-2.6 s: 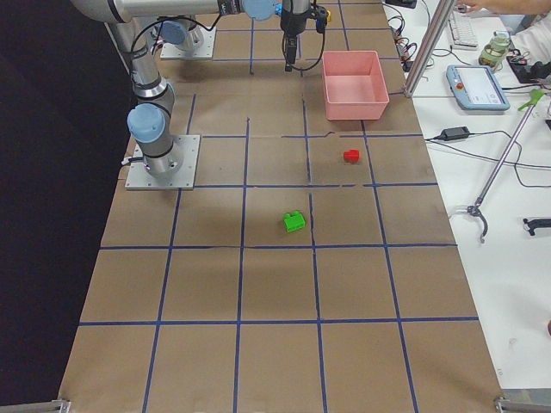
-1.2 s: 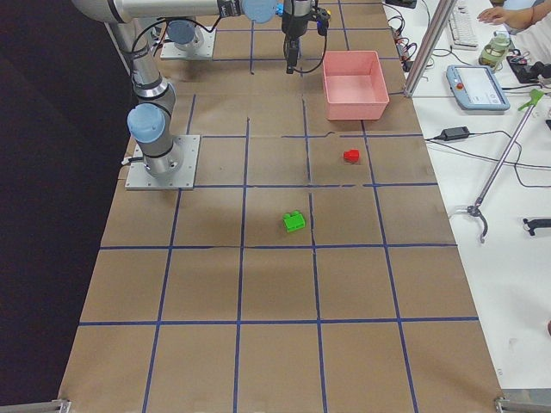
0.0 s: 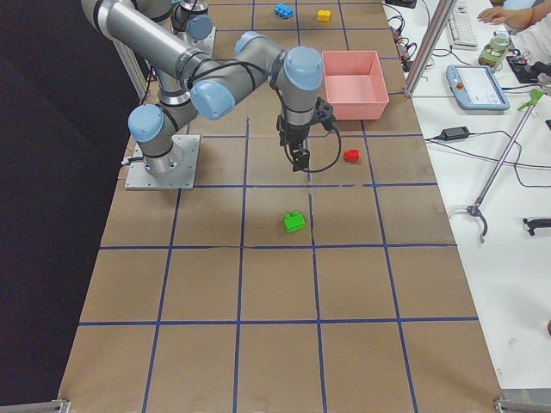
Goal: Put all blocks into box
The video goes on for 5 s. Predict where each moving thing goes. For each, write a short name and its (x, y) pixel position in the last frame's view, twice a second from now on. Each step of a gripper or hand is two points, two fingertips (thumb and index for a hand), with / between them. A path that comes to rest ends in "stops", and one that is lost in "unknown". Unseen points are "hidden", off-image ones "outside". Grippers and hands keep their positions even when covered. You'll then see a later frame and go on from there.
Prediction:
green block: (294, 221) (294, 221) (294, 221) (294, 221) (294, 221) (294, 221) (295, 221) (299, 218) (305, 202) (311, 166) (315, 134)
blue block: (283, 11) (283, 11) (283, 11) (283, 11) (284, 11) (287, 9) (293, 8) (314, 9) (332, 19) (345, 42) (353, 60)
right gripper (near arm): (300, 170)/(294, 163) (311, 211)/(299, 203) (308, 219)/(297, 209) (305, 225)/(294, 214) (302, 230)/(292, 219) (302, 229)/(293, 219) (302, 227)/(294, 219) (308, 223)/(299, 216) (313, 207)/(305, 200) (320, 171)/(314, 164) (323, 139)/(319, 132)
left gripper (far arm): outside (279, 7)/(283, 4) (278, 9)/(285, 6) (278, 12)/(287, 7) (278, 13)/(289, 8) (281, 12)/(291, 6) (287, 11)/(296, 5) (308, 12)/(318, 7) (326, 21)/(337, 17) (340, 42)/(350, 39) (350, 56)/(359, 54)

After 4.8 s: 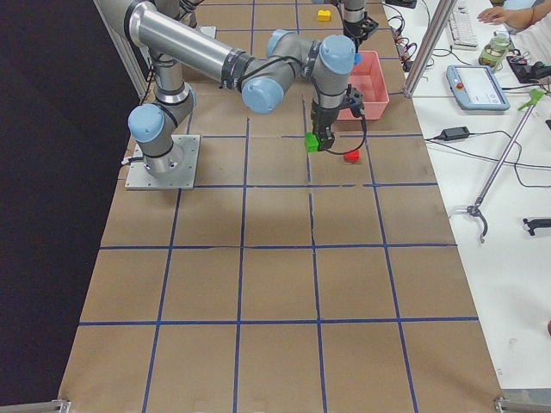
green block: (315, 142) (314, 116) (312, 90) (315, 72) (330, 77) (343, 83) (341, 96) (339, 96) (338, 96) (337, 96) hidden
blue block: (354, 58) (351, 66) (349, 74) (347, 81) (347, 81) (347, 81) (347, 81) (347, 81) (347, 81) (347, 81) hidden
yellow block: (324, 15) hidden hidden hidden hidden hidden (324, 15) hidden hidden hidden (341, 34)
right gripper (near arm): (324, 147)/(319, 140) (321, 122)/(318, 114) (317, 96)/(316, 89) (319, 78)/(319, 70) (335, 82)/(335, 74) (348, 87)/(348, 80) (347, 95)/(347, 87) (350, 101)/(351, 92) (354, 106)/(354, 97) (358, 111)/(357, 102) (352, 139)/(350, 130)
left gripper (far arm): (350, 56)/(359, 54) outside outside outside outside outside (319, 16)/(325, 12) outside outside outside (337, 28)/(343, 28)

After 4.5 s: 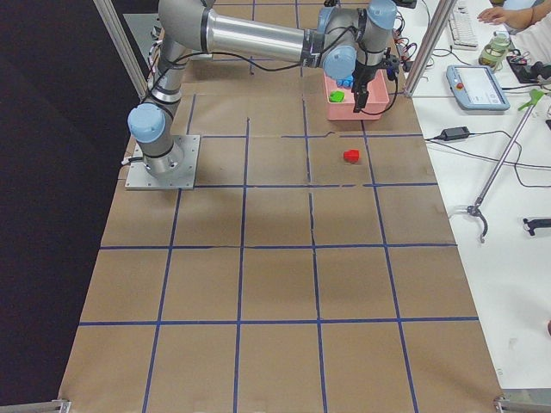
red block: (351, 156) (351, 156) (351, 156) (351, 156) (352, 155) (352, 149) (349, 121) (345, 93) (344, 77) (347, 81) (349, 85)
yellow block: hidden (341, 34) (345, 54) (350, 78) hidden hidden hidden hidden (350, 98) stops
right gripper (near arm): (358, 111)/(357, 102) (353, 138)/(350, 130) (353, 155)/(350, 146) (355, 161)/(353, 152) (355, 159)/(353, 152) (354, 153)/(353, 147) (351, 124)/(350, 118) (347, 95)/(347, 89) (346, 79)/(346, 73) (349, 81)/(349, 75) (351, 84)/(351, 77)
left gripper (far arm): outside (337, 28)/(343, 28) (341, 43)/(348, 41) (341, 57)/(350, 53) (326, 34)/(339, 27) (313, 15)/(330, 6) outside outside outside outside outside
person's hand: (489, 21)/(478, 18) (489, 21)/(478, 18) (489, 21)/(478, 18) (490, 22)/(479, 19) (493, 27)/(483, 23) (496, 31)/(486, 27) stops

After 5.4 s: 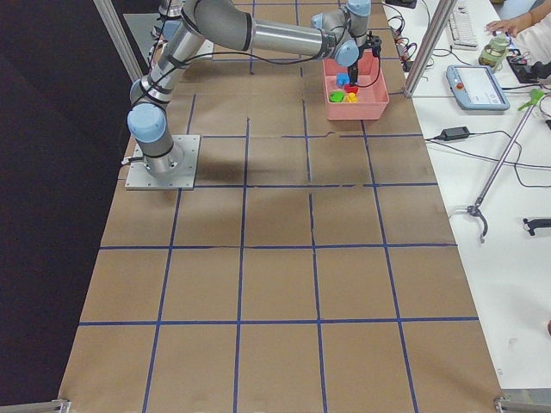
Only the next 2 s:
right gripper (near arm): (353, 85)/(353, 78) (331, 84)/(331, 77) (308, 82)/(308, 75) (291, 80)/(291, 73) (290, 75)/(290, 69)
person's hand: (496, 32)/(486, 28) (503, 30)/(495, 25) (511, 27)/(503, 21) (517, 26)/(510, 18) outside

